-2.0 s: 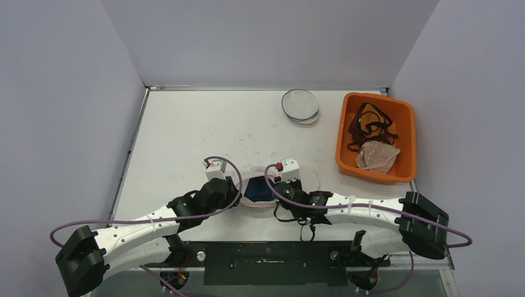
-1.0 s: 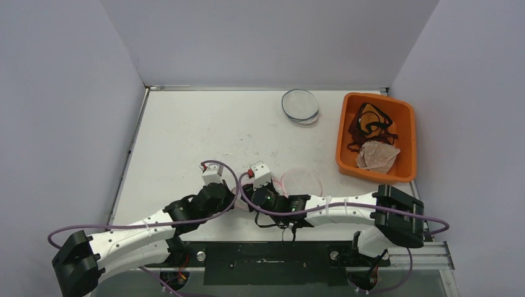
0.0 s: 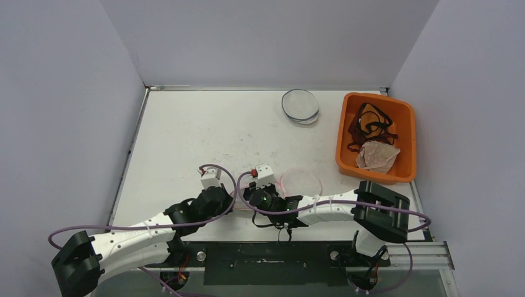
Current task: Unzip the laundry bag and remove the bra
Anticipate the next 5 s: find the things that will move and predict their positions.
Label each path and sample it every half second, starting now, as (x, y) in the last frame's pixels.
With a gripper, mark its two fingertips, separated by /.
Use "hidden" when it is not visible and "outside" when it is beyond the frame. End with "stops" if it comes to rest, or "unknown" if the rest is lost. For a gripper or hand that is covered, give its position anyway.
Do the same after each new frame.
white mesh laundry bag with pink trim: (276, 190) (276, 191) (276, 190) (276, 190) (276, 190) (274, 190) (272, 194) (273, 196) (277, 197) (281, 195) (286, 194)
robot's left gripper: (232, 200)/(234, 200) (233, 201)/(234, 201) (233, 202)/(234, 202) (232, 203)/(233, 203) (232, 205)/(233, 205) (233, 205)/(234, 204) (233, 206)/(234, 206) (235, 204)/(236, 204) (237, 201)/(238, 200) (242, 200)/(243, 200) (244, 200)/(245, 200)
robot's right gripper: (255, 192)/(262, 189) (244, 199)/(262, 190) (245, 196)/(264, 189) (251, 196)/(270, 190) (249, 195)/(266, 189) (260, 191)/(264, 190) (262, 199)/(265, 197) (253, 204)/(268, 195) (243, 208)/(266, 194) (245, 209)/(269, 197) (253, 203)/(267, 198)

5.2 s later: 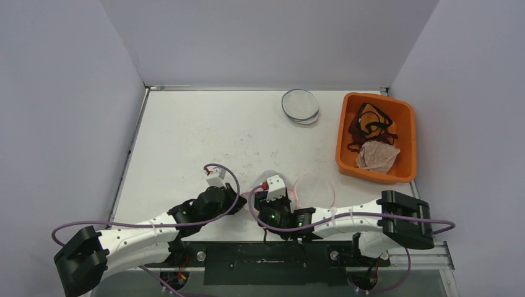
white mesh laundry bag with pink trim: (288, 193) (288, 193) (288, 193) (288, 192) (288, 193) (285, 199) (282, 204) (282, 207) stops
navy blue bra: (267, 200) (267, 200) (266, 199) (266, 199) (266, 199) (263, 199) (261, 199) (270, 187) (293, 159) (325, 135) (367, 125)
robot's left gripper: (245, 200)/(246, 200) (245, 201)/(246, 201) (248, 201)/(249, 201) (248, 202)/(249, 202) (249, 201)/(250, 201) (249, 193)/(250, 193) (245, 182)/(246, 182) (245, 184)/(246, 184) (242, 189)/(243, 188) (240, 190)/(241, 189) (236, 191)/(244, 189)
robot's right gripper: (263, 201)/(275, 197) (254, 204)/(277, 195) (249, 206)/(272, 197) (260, 199)/(273, 196) (267, 198)/(272, 197) (261, 208)/(264, 205) (261, 212)/(264, 208) (262, 206)/(264, 202) (274, 177)/(278, 173) (317, 140)/(323, 139) (358, 120)/(363, 121)

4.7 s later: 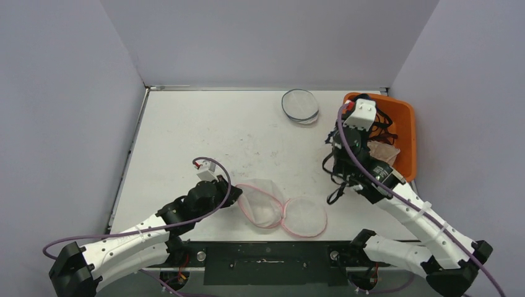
navy blue bra: (349, 131) (376, 121) (385, 117) (382, 133) (371, 142) (360, 152) stops
robot's left gripper: (239, 190)/(241, 190) (232, 192)/(248, 188) (227, 193)/(245, 188) (225, 195)/(243, 189) (224, 196)/(242, 189) (224, 197)/(242, 189) (224, 196)/(242, 189) (222, 196)/(239, 190) (217, 193)/(237, 188) (222, 188)/(245, 191) (231, 176)/(253, 187)
robot's right gripper: (345, 124)/(351, 125) (366, 119)/(370, 121) (370, 113)/(374, 115) (371, 140)/(375, 142) (361, 144)/(375, 151) (366, 127)/(384, 139) (371, 149)/(374, 152) (368, 146)/(371, 150) (354, 125)/(368, 137) (294, 181)/(313, 182) (305, 192)/(322, 196)

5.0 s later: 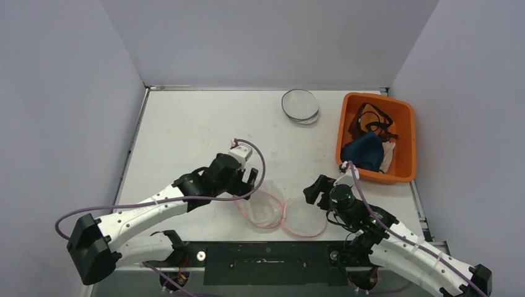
white mesh laundry bag with pink trim: (281, 209) (281, 209) (281, 209) (281, 209) (276, 207) (271, 204) (268, 203) (270, 192) (276, 167) (282, 154) (285, 180)
robot's left gripper: (231, 176)/(253, 186) (230, 177)/(249, 194) (233, 183)/(247, 199) (244, 184)/(245, 184) (233, 189)/(234, 189) (230, 191)/(231, 191) (229, 193)/(230, 193) (231, 189)/(232, 189) (246, 173)/(250, 173) (256, 165)/(257, 165) (251, 186)/(253, 186)
robot's right gripper: (304, 191)/(322, 195) (307, 193)/(324, 197) (307, 192)/(324, 196) (307, 193)/(325, 198) (308, 197)/(326, 204) (301, 204)/(317, 213) (297, 202)/(307, 209) (302, 185)/(304, 185) (310, 153)/(313, 153) (316, 141)/(319, 141) (314, 149)/(317, 149)

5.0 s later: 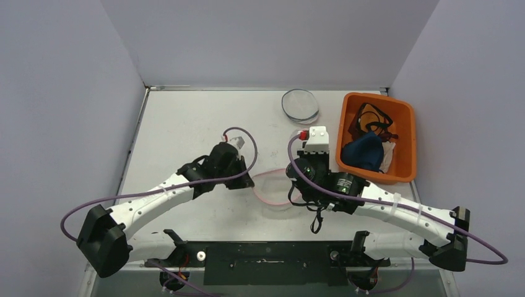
white mesh laundry bag with pink trim: (285, 182) (285, 166) (281, 183) (278, 192) (276, 195) (277, 197) (277, 195) (276, 191) (274, 177) (272, 156) (273, 157)
robot's left gripper: (252, 184)/(253, 183) (254, 182)/(255, 182) (257, 184)/(258, 184) (258, 184)/(259, 184) (246, 189)/(254, 187) (236, 187)/(250, 183) (239, 194)/(253, 189) (246, 207)/(262, 205) (249, 190)/(251, 190) (246, 150)/(247, 149) (250, 166)/(251, 166)
robot's right gripper: (314, 148)/(317, 148) (313, 151)/(317, 151) (296, 162)/(299, 161) (278, 185)/(280, 183) (287, 184)/(289, 183) (285, 184)/(287, 183) (277, 181)/(280, 180) (286, 168)/(289, 167) (292, 155)/(295, 154) (295, 125)/(298, 125) (293, 142)/(295, 141)

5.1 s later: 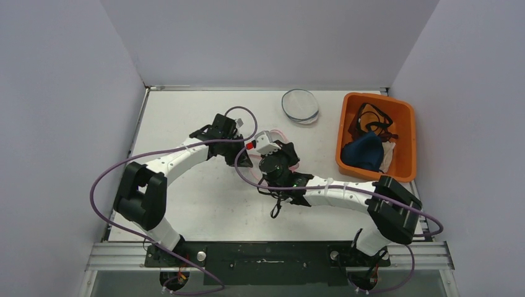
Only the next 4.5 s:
white mesh laundry bag with pink trim: (273, 159) (271, 172) (269, 176) (268, 176) (267, 179) (267, 182) (265, 184) (263, 187) stops
robot's left gripper: (251, 165)/(252, 165) (252, 169)/(253, 169) (249, 170)/(250, 170) (241, 174)/(246, 172) (227, 173)/(237, 170) (243, 186)/(250, 184) (240, 187)/(247, 185) (238, 184)/(244, 182) (235, 185)/(242, 182) (234, 187)/(241, 185)
robot's right gripper: (289, 144)/(291, 142) (272, 153)/(274, 151) (260, 176)/(274, 163) (265, 166)/(282, 156) (272, 168)/(282, 165) (271, 175)/(288, 169) (273, 177)/(286, 173) (271, 183)/(285, 179) (273, 180)/(288, 176) (273, 190)/(285, 187)

